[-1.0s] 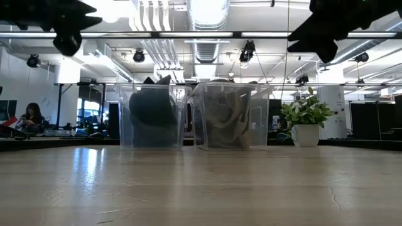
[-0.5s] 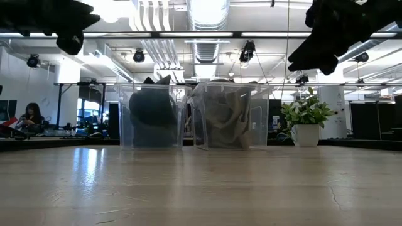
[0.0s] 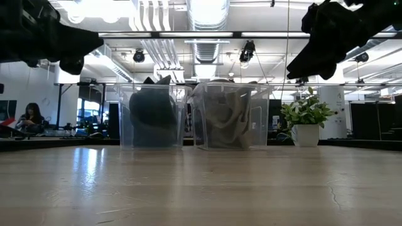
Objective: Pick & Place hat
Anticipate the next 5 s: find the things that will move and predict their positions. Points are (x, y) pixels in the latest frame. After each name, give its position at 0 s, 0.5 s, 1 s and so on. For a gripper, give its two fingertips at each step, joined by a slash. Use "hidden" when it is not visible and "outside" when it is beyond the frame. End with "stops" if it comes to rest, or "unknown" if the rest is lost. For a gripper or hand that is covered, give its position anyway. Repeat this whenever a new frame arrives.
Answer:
robot's left gripper: (103, 44)/(99, 40) (103, 60)/(100, 56) stops
robot's right gripper: (287, 70)/(287, 77) (287, 73)/(287, 79) (287, 73)/(287, 79) (287, 69)/(287, 75) (309, 1)/(302, 9) (326, 22)/(317, 31) (327, 51)/(318, 58) stops

